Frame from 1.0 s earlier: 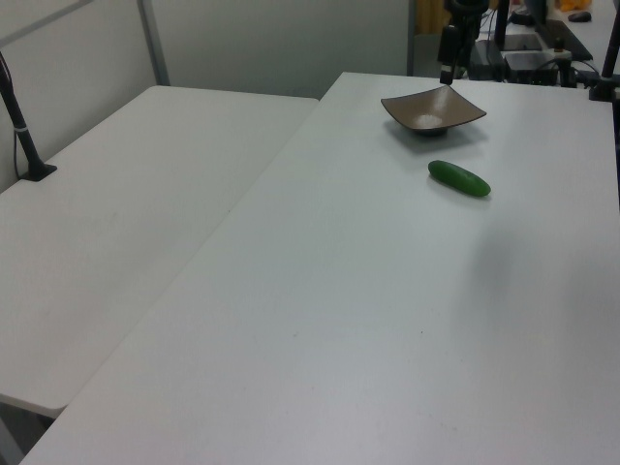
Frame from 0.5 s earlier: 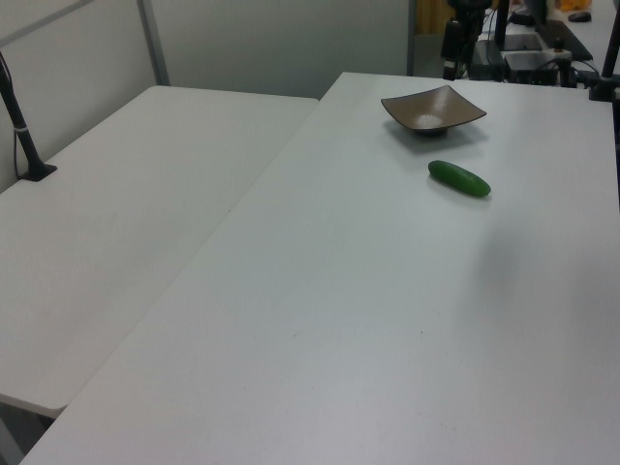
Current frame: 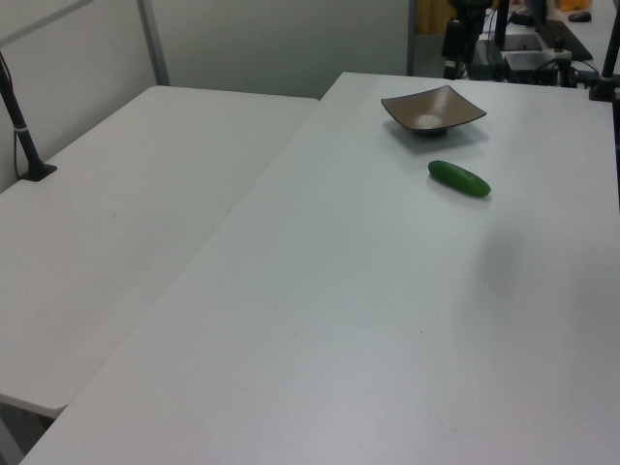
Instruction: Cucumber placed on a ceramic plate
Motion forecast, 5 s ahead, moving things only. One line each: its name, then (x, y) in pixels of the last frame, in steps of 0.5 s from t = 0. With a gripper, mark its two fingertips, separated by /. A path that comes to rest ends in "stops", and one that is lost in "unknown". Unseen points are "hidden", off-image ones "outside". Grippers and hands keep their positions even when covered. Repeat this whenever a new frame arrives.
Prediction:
green cucumber: (459, 178) (459, 178) (459, 178) (459, 178) (459, 178) (459, 178) (459, 178) (459, 177) (447, 156) (435, 113) (434, 86)
black robot gripper: (449, 78)/(466, 62) (456, 68)/(474, 53) (461, 65)/(481, 50) (459, 79)/(481, 63) (456, 118)/(480, 103) (451, 151)/(477, 136) (451, 177)/(475, 160) (452, 185)/(469, 171) (439, 162)/(454, 151) (428, 117)/(443, 109) (426, 88)/(442, 83)

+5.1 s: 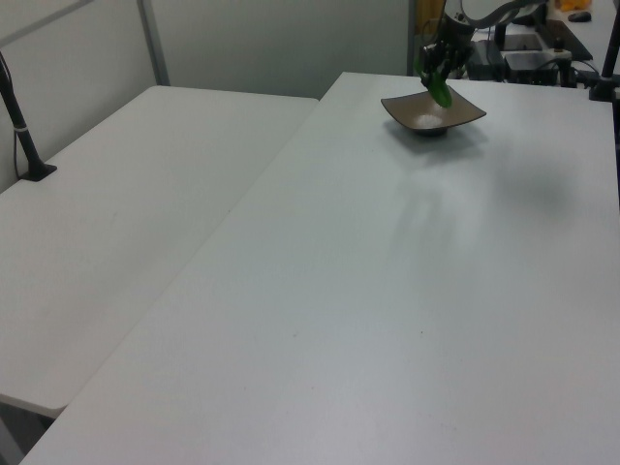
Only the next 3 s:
green cucumber: (435, 84) (426, 112) (422, 114) (428, 114) stops
black robot gripper: (426, 86)/(442, 81) (416, 86)/(445, 84) (415, 84)/(448, 81) (426, 82)/(458, 77) (440, 84)/(468, 73) (450, 96)/(472, 80) (450, 103)/(470, 84)

